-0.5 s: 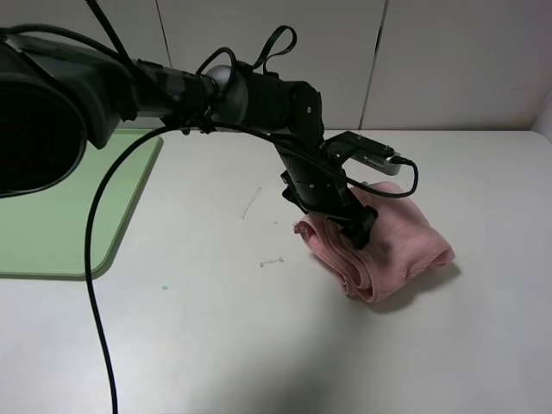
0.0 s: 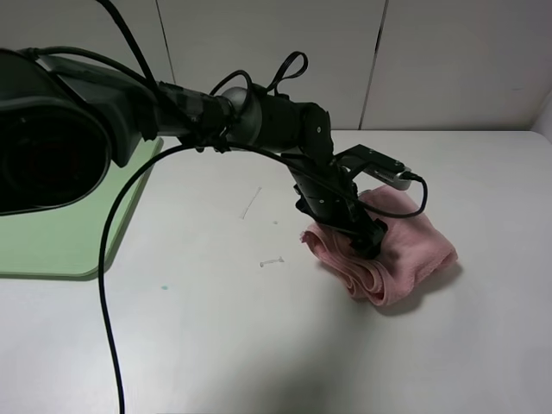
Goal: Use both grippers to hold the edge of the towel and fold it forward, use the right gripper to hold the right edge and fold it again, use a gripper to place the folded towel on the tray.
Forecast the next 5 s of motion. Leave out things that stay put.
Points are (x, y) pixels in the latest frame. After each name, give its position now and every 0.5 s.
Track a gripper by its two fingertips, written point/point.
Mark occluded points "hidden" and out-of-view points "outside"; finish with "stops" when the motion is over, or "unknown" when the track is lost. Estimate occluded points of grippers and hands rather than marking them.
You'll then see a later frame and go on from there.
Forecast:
folded pink towel: (381, 247) (371, 242) (361, 237) (322, 206) (266, 168) (201, 152) (150, 163) (100, 174) (63, 185) (63, 192) (64, 193)
black gripper: (372, 258)/(333, 242) (357, 251)/(332, 240) (342, 243)/(331, 239) (306, 209)/(298, 206) (253, 169)/(246, 166) (190, 152)/(182, 150) (139, 165)/(131, 163) (88, 178)/(80, 176) (59, 187)/(29, 185) (66, 182)/(5, 185) (64, 176)/(6, 184)

